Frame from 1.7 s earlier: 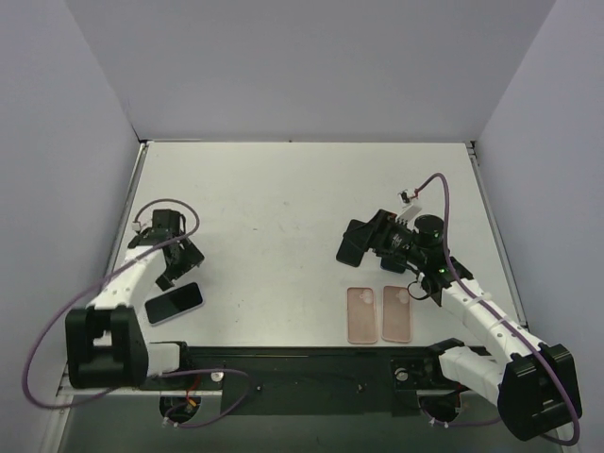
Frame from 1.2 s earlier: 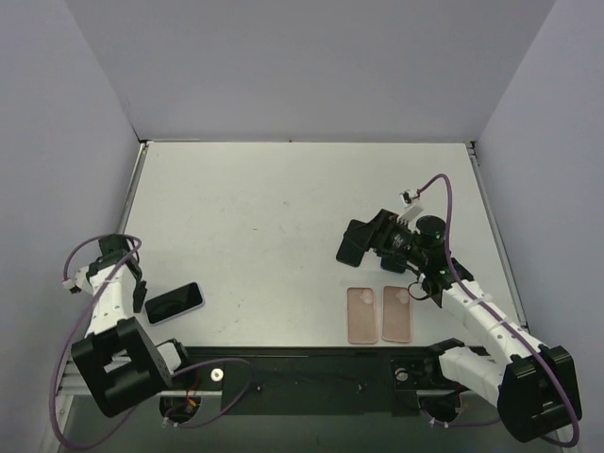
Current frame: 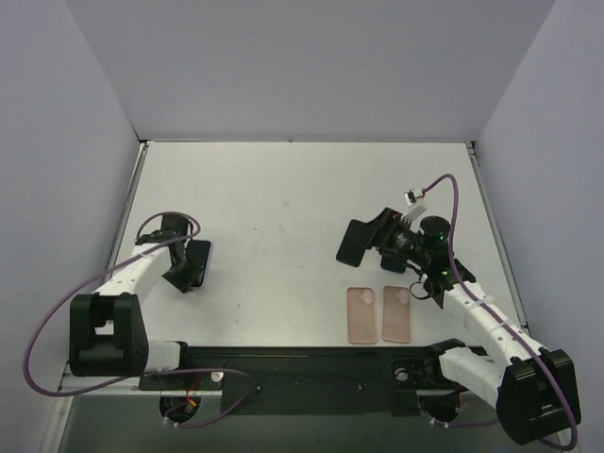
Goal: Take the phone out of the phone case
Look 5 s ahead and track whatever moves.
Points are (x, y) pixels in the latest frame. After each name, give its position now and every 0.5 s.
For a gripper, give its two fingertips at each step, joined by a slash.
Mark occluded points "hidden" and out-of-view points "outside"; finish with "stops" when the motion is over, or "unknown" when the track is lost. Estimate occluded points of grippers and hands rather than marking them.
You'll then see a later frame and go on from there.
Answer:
black smartphone: (195, 263) (195, 264) (194, 264) (192, 263) (189, 260) (187, 257) (221, 252) (283, 246) (301, 263) (305, 266) (316, 255)
lavender phone case: (196, 264) (195, 264) (194, 265) (192, 264) (190, 261) (188, 258) (222, 253) (284, 247) (301, 264) (305, 267) (316, 255)
robot's left gripper: (190, 290)/(196, 283) (180, 258)/(206, 249) (180, 256)/(209, 257) (180, 259)/(208, 259) (181, 259)/(201, 258) (178, 258)/(201, 256) (190, 237)/(215, 234) (280, 229)/(298, 247) (300, 251)/(311, 277) (302, 258)/(312, 285) (297, 239)/(315, 266)
robot's right gripper: (348, 231)/(361, 234) (348, 230)/(360, 233) (347, 230)/(358, 232) (348, 230)/(358, 232) (348, 230)/(358, 232) (348, 230)/(359, 232) (342, 238)/(353, 242) (332, 234)/(343, 240) (315, 248)/(328, 253) (311, 264)/(315, 265) (325, 250)/(328, 251)

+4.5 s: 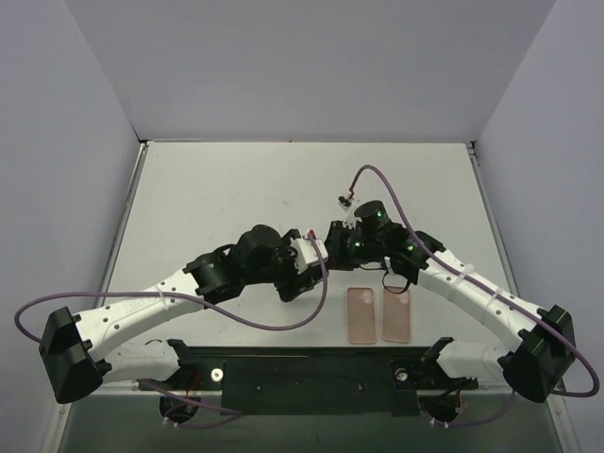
black smartphone: (305, 266) (317, 254) (328, 242) (332, 231) (329, 223) (310, 228) (295, 248) (293, 259) (290, 266) stops
lavender phone case: (305, 267) (317, 254) (328, 242) (332, 231) (329, 224) (310, 228) (295, 248) (293, 259) (291, 266) stops
robot's left gripper: (302, 258)/(312, 285) (293, 235)/(313, 261) (262, 236)/(283, 234) (301, 235)/(306, 226) (322, 221)/(321, 218) (294, 211)/(294, 210) (289, 245)/(289, 246) (288, 247)/(288, 248) (287, 252)/(286, 252) stops
robot's right gripper: (311, 264)/(315, 264) (326, 250)/(329, 251) (345, 239)/(347, 240) (359, 228)/(360, 230) (351, 228)/(351, 229) (336, 246)/(346, 245) (324, 285)/(330, 278) (312, 285)/(313, 282) (312, 295)/(312, 292) (311, 311)/(310, 303) (309, 309)/(306, 299)

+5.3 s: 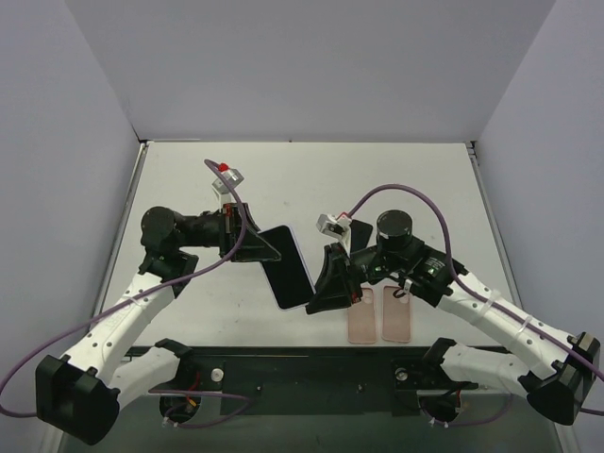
black smartphone: (287, 267) (281, 265) (279, 253) (280, 237) (280, 229) (281, 225) (280, 223) (279, 226) (283, 231) stops
lavender phone case: (287, 267) (282, 265) (280, 253) (280, 237) (280, 229) (281, 226) (281, 224) (279, 227) (283, 232) stops
robot's left gripper: (282, 254)/(281, 255) (280, 252)/(278, 253) (289, 233)/(288, 233) (278, 218)/(278, 216) (275, 213)/(274, 211) (272, 211)/(271, 209) (276, 209)/(273, 207) (274, 220)/(272, 218) stops
robot's right gripper: (307, 309)/(305, 305) (297, 309)/(295, 303) (297, 286)/(298, 279) (296, 275)/(306, 264) (288, 264)/(292, 258) (283, 263)/(285, 260) (286, 258)/(287, 253) (307, 262)/(313, 254) (318, 264)/(323, 261) (312, 259)/(315, 257) (310, 256)/(314, 254)

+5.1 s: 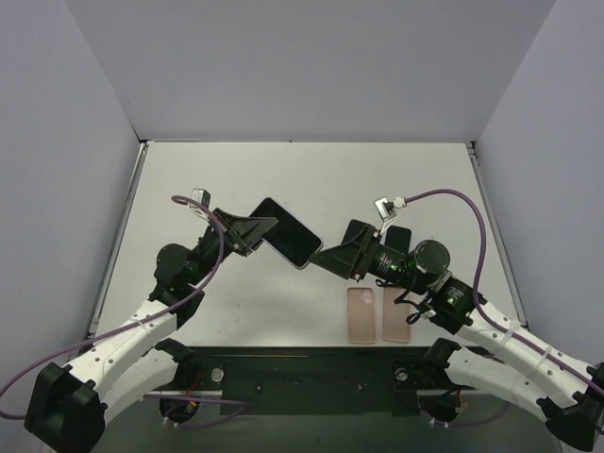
black smartphone: (286, 233) (290, 230) (291, 231) (294, 229) (299, 220) (306, 219) (323, 229) (350, 231) (347, 230) (336, 225) (325, 222)
lavender phone case: (286, 233) (290, 231) (291, 232) (294, 230) (299, 220) (297, 212) (289, 229) (306, 303) (325, 312) (328, 315) (326, 318)
robot's left gripper: (278, 220)/(277, 219) (286, 218)/(285, 217) (297, 226)/(297, 226) (289, 238)/(288, 239) (282, 245)/(281, 247) (292, 243)/(292, 244) (266, 232)/(266, 232) (294, 327)/(294, 327) (315, 329)/(316, 329) (319, 334)/(321, 332) (304, 343)/(319, 326)
robot's right gripper: (310, 255)/(313, 254) (315, 246)/(318, 247) (304, 263)/(304, 262) (296, 252)/(296, 253) (301, 239)/(301, 240) (302, 239)/(301, 240) (319, 260)/(320, 260) (346, 253)/(349, 253) (344, 250)/(347, 251) (332, 244)/(335, 245) (321, 238)/(323, 240)

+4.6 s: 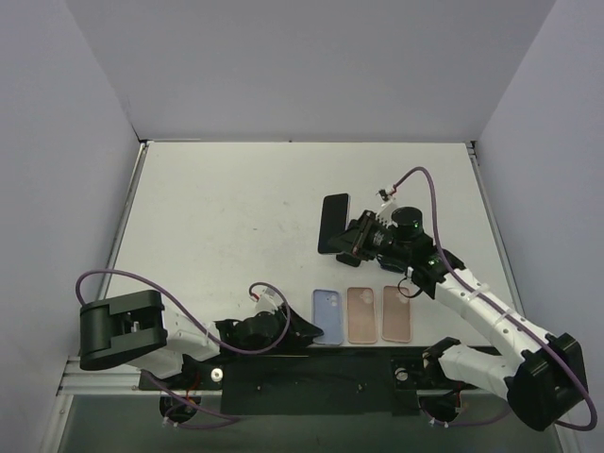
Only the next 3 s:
black smartphone: (333, 224) (322, 222) (314, 228) (318, 238) stops
robot's left gripper: (316, 338)/(322, 331) (300, 343)/(315, 325) (287, 302)/(306, 292) (262, 263)/(284, 258) (262, 264)/(285, 259) (261, 263)/(284, 258) (255, 250)/(280, 246)
robot's right gripper: (329, 242)/(331, 243) (317, 236)/(319, 238) (309, 242)/(312, 244) (316, 250)/(320, 253) (320, 248)/(328, 255) (333, 253)/(346, 261) (346, 241)/(366, 246)

